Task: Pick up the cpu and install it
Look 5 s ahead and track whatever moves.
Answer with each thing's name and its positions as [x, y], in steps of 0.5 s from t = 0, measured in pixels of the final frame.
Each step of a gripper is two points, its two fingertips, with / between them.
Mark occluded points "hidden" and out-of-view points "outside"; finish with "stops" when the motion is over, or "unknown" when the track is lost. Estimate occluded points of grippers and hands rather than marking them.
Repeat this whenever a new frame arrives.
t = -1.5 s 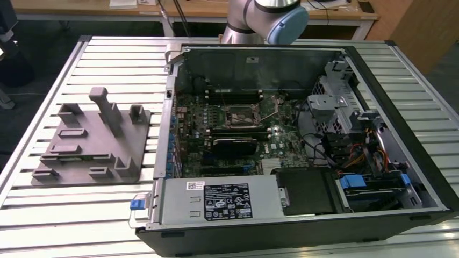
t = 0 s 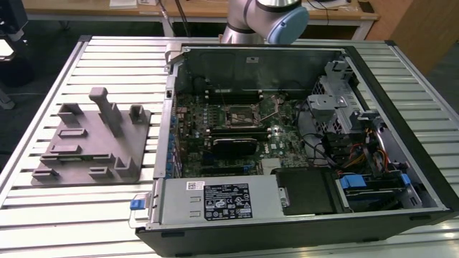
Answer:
silver CPU chip: [0, 50] [5, 50] [10, 50] [15, 50] [22, 50] [28, 50] [34, 50] [41, 50] [48, 50] [55, 50] [65, 50]
gripper: [29, 63]/outside [34, 63]/[4, 62] [40, 63]/[10, 62] [47, 63]/[17, 62] [52, 63]/[23, 62] [58, 63]/[28, 62] [63, 63]/[33, 62] [68, 63]/[39, 62] [75, 62]/[46, 62] [83, 62]/[54, 62] [91, 62]/[62, 62]

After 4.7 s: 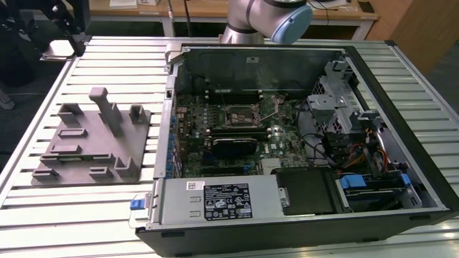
silver CPU chip: [58, 50] [69, 50] [81, 50] [92, 50] [104, 49] [118, 49] [132, 49] [145, 49] [160, 49] [174, 49] [188, 49]
gripper: [86, 62]/[57, 62] [95, 62]/[66, 62] [106, 62]/[77, 62] [116, 62]/[87, 62] [126, 62]/[97, 62] [137, 62]/[109, 62] [150, 62]/[122, 62] [164, 62]/[137, 61] [178, 62]/[150, 61] [191, 62]/[164, 61] [205, 62]/[178, 61]

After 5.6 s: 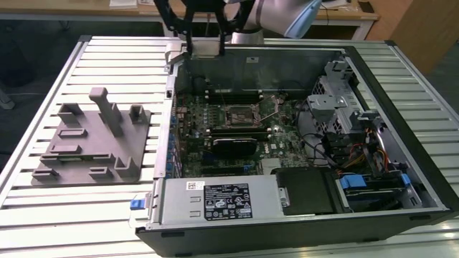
silver CPU chip: [205, 49] [216, 49] [227, 49] [238, 49] [240, 53] [242, 57] [244, 60] [246, 64] [248, 68] [249, 72] [249, 75]
gripper: [220, 62]/[194, 61] [233, 62]/[207, 61] [246, 61]/[220, 61] [251, 61]/[225, 61] [251, 63]/[226, 63] [253, 67]/[228, 67] [255, 71]/[231, 71] [257, 75]/[233, 75] [258, 79]/[235, 78] [260, 82]/[236, 82] [260, 85]/[237, 85]

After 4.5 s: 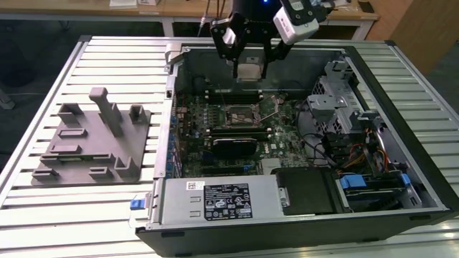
silver CPU chip: [249, 72] [249, 75] [249, 78] [249, 81] [249, 84] [249, 86] [249, 89] [249, 91] [248, 93] stops
gripper: [260, 82]/[236, 82] [260, 85]/[237, 85] [260, 88]/[238, 88] [260, 90]/[238, 90] [259, 92]/[237, 92] [259, 94]/[237, 94] [258, 97]/[237, 96] [258, 99]/[237, 99] [257, 101]/[237, 101] [257, 102]/[237, 102] [257, 104]/[238, 104]

